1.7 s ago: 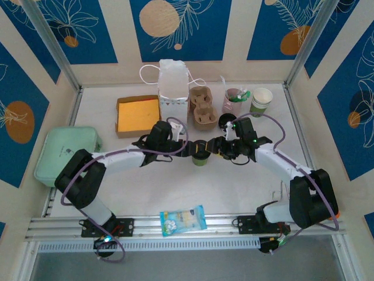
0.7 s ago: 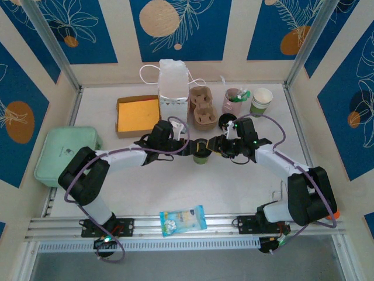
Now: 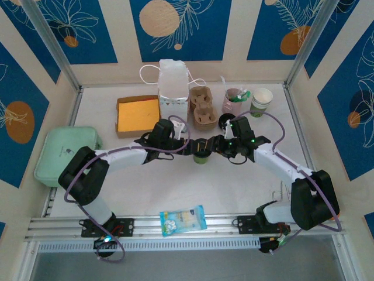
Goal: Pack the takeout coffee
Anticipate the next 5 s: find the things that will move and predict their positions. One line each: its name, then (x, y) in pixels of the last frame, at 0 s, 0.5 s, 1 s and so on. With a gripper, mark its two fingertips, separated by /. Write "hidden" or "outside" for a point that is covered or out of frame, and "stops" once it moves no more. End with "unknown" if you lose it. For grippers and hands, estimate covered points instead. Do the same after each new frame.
robot's left gripper: (191, 147)/(199, 148) (189, 146)/(199, 148) (188, 139)/(201, 141) (184, 138)/(197, 140) (174, 142)/(188, 144) (165, 144)/(179, 145) (163, 145)/(177, 146) stops
robot's right gripper: (208, 147)/(215, 150) (208, 149)/(217, 153) (209, 149)/(219, 152) (205, 142)/(220, 143) (199, 142)/(219, 139) (196, 150)/(216, 146) (198, 150)/(217, 146) (197, 149)/(214, 146) stops

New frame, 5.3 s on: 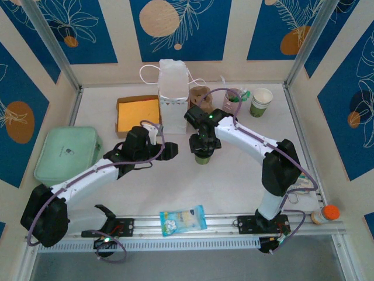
green cup with black lid: (203, 152) (206, 151) (220, 148) (241, 145) (259, 144) (271, 143) stops
robot's left gripper: (163, 146)/(177, 147) (161, 145)/(175, 146) (160, 145)/(174, 147) (159, 145)/(173, 147) (159, 144)/(173, 146) (158, 144)/(172, 146) (158, 144)/(172, 146) stops
robot's right gripper: (198, 150)/(212, 147) (201, 148)/(215, 145) (215, 143)/(230, 142) (237, 138)/(252, 140) (255, 136)/(270, 142) (268, 136)/(282, 143) (269, 137)/(283, 144) (267, 136)/(284, 145) (268, 135)/(286, 144) (255, 121)/(274, 128) (220, 120)/(233, 124)

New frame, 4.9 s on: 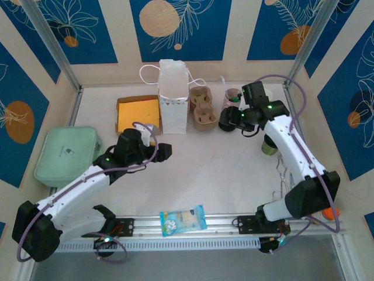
robot's right gripper: (224, 120)/(238, 124) (216, 121)/(226, 125) (214, 118)/(222, 121) (214, 118)/(220, 120) (213, 118)/(219, 120) (214, 117)/(218, 118) (215, 118)/(216, 118) (216, 116)/(216, 116) (216, 116)/(216, 116) (218, 122)/(218, 122) (219, 124)/(220, 124)

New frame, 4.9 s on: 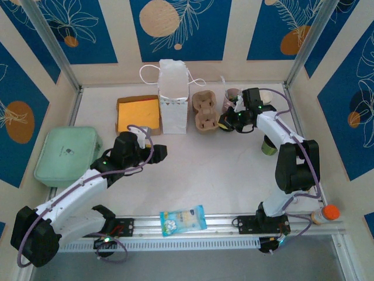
robot's right gripper: (219, 123)/(219, 124) (220, 126)/(222, 128) (218, 124)/(224, 126) (209, 109)/(219, 110) (204, 111)/(214, 110) (205, 112)/(214, 112) (205, 111)/(213, 110) (205, 112)/(212, 112) (206, 112)/(211, 112) (208, 113)/(213, 113) (210, 115)/(216, 115)

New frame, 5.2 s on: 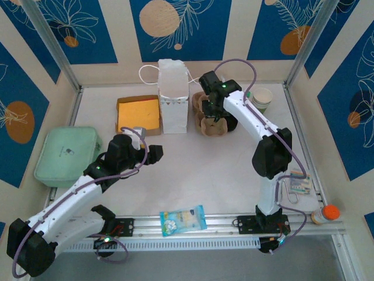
brown pulp cup carrier: (212, 115) (216, 116) (220, 115) (222, 115) (223, 115) (223, 110) (223, 101) (221, 97) (220, 97) (217, 98) (213, 99)
white paper bag: (174, 97) (174, 97) (174, 97) (174, 97) (174, 97) (173, 97) (175, 99) (175, 105) stops
robot's left gripper: (146, 146)/(161, 147) (145, 139)/(160, 141) (139, 122)/(156, 122) (138, 100)/(154, 97) (146, 91)/(160, 88) (154, 91)/(161, 90) (159, 98)/(163, 97) (165, 105)/(169, 104) (154, 76)/(165, 76) (153, 71)/(165, 71) (149, 69)/(161, 69)
robot's right gripper: (211, 115)/(217, 115) (215, 117)/(221, 117) (218, 115)/(225, 115) (222, 114)/(228, 114) (221, 115)/(227, 115) (221, 114)/(228, 114) (222, 99)/(229, 99) (219, 96)/(226, 96) (218, 95)/(225, 95) (215, 97)/(222, 96) (210, 97)/(217, 96)

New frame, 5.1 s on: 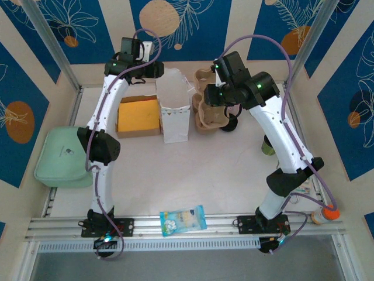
brown pulp cup carrier: (212, 98) (210, 95) (208, 96) (207, 98) (200, 100) (187, 101) (181, 104) (180, 108) (179, 110) (181, 112) (182, 117)
white paper bag: (174, 105) (174, 105) (168, 114) (178, 124) (182, 128) (182, 128) (183, 129) stops
robot's left gripper: (149, 69)/(161, 69) (155, 74)/(160, 74) (162, 92)/(165, 92) (158, 98)/(162, 98) (150, 100)/(164, 101) (147, 112)/(157, 111) (151, 119)/(153, 119) (152, 122)/(154, 122) stops
robot's right gripper: (209, 97)/(216, 96) (208, 94)/(216, 93) (205, 94)/(212, 93) (206, 95)/(213, 94) (198, 95)/(205, 94) (183, 98)/(190, 97) (178, 102)/(184, 100) (177, 103)/(183, 102) (177, 107)/(183, 105) (179, 110)/(184, 108) (180, 114)/(185, 112)

